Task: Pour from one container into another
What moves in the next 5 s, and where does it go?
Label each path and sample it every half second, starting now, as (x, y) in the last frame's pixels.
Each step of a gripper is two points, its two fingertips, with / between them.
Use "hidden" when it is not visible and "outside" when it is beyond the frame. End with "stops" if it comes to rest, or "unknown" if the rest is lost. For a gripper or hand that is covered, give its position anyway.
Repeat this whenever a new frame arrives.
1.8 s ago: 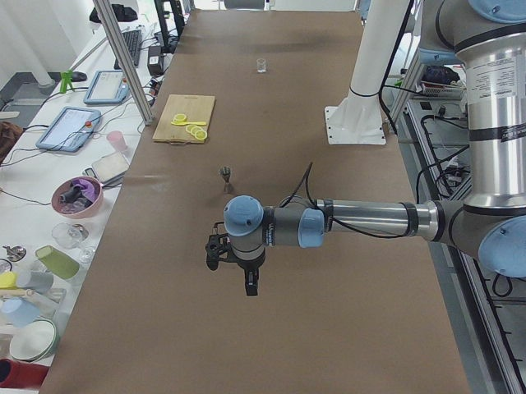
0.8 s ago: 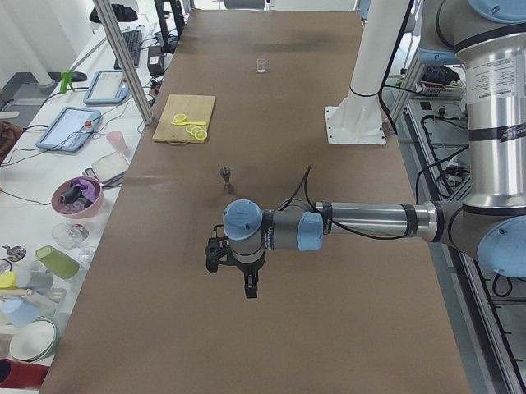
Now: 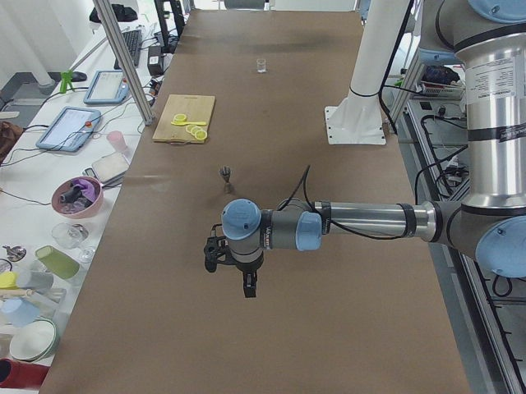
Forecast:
robot's left gripper: (252, 291)/(253, 262) (252, 291)/(252, 261) (249, 288)/(250, 259) (247, 285)/(248, 256) (246, 260)/(245, 232) (256, 214)/(252, 191) (273, 182)/(269, 161) (280, 171)/(277, 151) (276, 169)/(273, 149) (270, 165)/(268, 145) (256, 171)/(256, 154)
robot's right gripper: (267, 6)/outside (267, 7)/(268, 0) (267, 10)/(268, 4) (270, 14)/(270, 8) (273, 21)/(273, 16) (274, 26)/(272, 22) (275, 33)/(271, 29) (277, 38)/(272, 34) (277, 45)/(272, 41) (278, 48)/(271, 44) (275, 52)/(266, 48)

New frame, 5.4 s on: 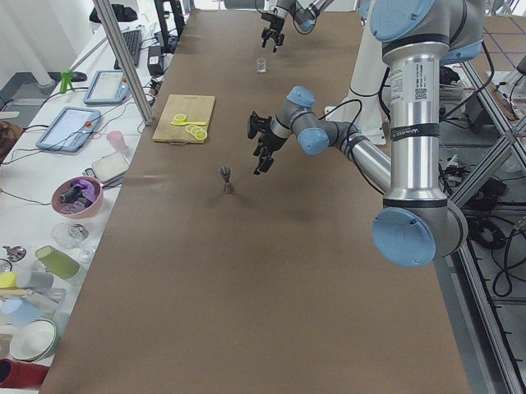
robot's left gripper: (255, 174)/(255, 157) (252, 167)/(252, 152) (246, 171)/(246, 155) (246, 176)/(247, 160) (246, 184)/(247, 168) (244, 187)/(244, 171) (237, 187)/(237, 171) (231, 185)/(231, 170) (227, 189)/(226, 174) stops
robot's right gripper: (273, 55)/(263, 50) (271, 57)/(260, 52) (269, 58)/(258, 54) (269, 61)/(257, 57) (268, 62)/(255, 58) (273, 62)/(260, 59) (274, 60)/(261, 57) (272, 61)/(259, 57) (274, 60)/(260, 57) (273, 59)/(259, 56) (270, 57)/(256, 55)

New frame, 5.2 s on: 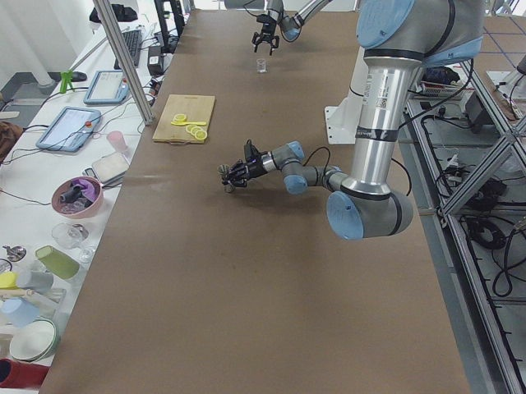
steel jigger: (226, 178) (216, 168) (216, 148) (218, 130) (223, 120) (224, 113) (223, 109) (224, 106) (230, 105) stops
robot's left gripper: (223, 184)/(222, 179) (214, 175)/(214, 172) (210, 155)/(212, 152) (214, 134)/(216, 131) (221, 123)/(224, 120) (221, 121)/(224, 118) (219, 118)/(222, 115) (223, 111)/(226, 108) (232, 105)/(235, 103) (228, 108)/(231, 106) (225, 107)/(229, 105)
robot's right gripper: (269, 58)/(256, 55) (268, 62)/(255, 59) (265, 65)/(252, 62) (265, 67)/(251, 64) (265, 68)/(252, 65) (266, 70)/(253, 67) (265, 70)/(254, 68) (264, 71)/(255, 68) (263, 70)/(254, 68) (262, 70)/(254, 68) (260, 65)/(252, 63)

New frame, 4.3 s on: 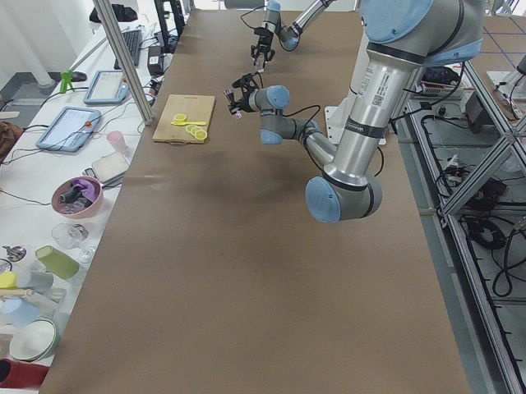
steel jigger: (233, 104) (230, 104) (228, 104) (228, 106) (228, 107) (228, 108) (230, 106) (232, 105) (247, 97) (253, 95) (254, 95)
small clear glass: (261, 65) (258, 61) (255, 56) (248, 52) (245, 50) (242, 49) (242, 49) (242, 49) (242, 49) (243, 49) (246, 50)
robot's left gripper: (229, 108)/(233, 106) (226, 107)/(229, 105) (225, 108)/(228, 106) (225, 109)/(229, 107) (225, 111)/(229, 109) (225, 112)/(229, 110) (223, 112)/(227, 110) (227, 110)/(231, 108) (246, 100)/(249, 99) (251, 99)/(255, 98) (252, 97)/(256, 96)
robot's right gripper: (262, 70)/(255, 68) (261, 68)/(253, 66) (258, 62)/(250, 60) (251, 57)/(243, 56) (247, 55)/(238, 54) stops

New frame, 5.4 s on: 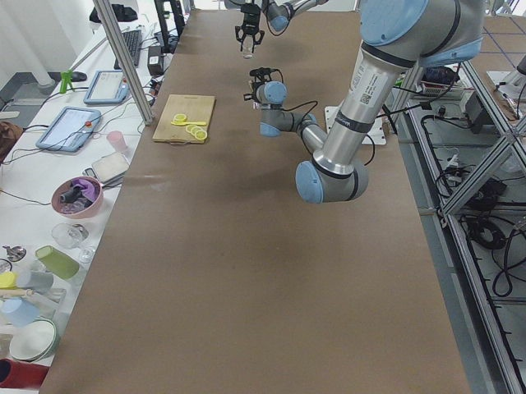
steel jigger: (255, 94) (257, 100) (259, 105) (259, 105) (259, 101) stops
small clear glass: (247, 50) (252, 56) (257, 62) (259, 65) (258, 66) (258, 68) stops
robot's left gripper: (252, 97)/(256, 96) (252, 98)/(256, 97) (258, 104)/(262, 103) (257, 109)/(260, 109) (257, 103)/(261, 103) stops
robot's right gripper: (252, 56)/(242, 54) (260, 62)/(250, 61) (264, 69)/(254, 69) (265, 72)/(254, 71) (264, 73)/(253, 72) (262, 75)/(252, 75) (263, 78)/(252, 77) stops

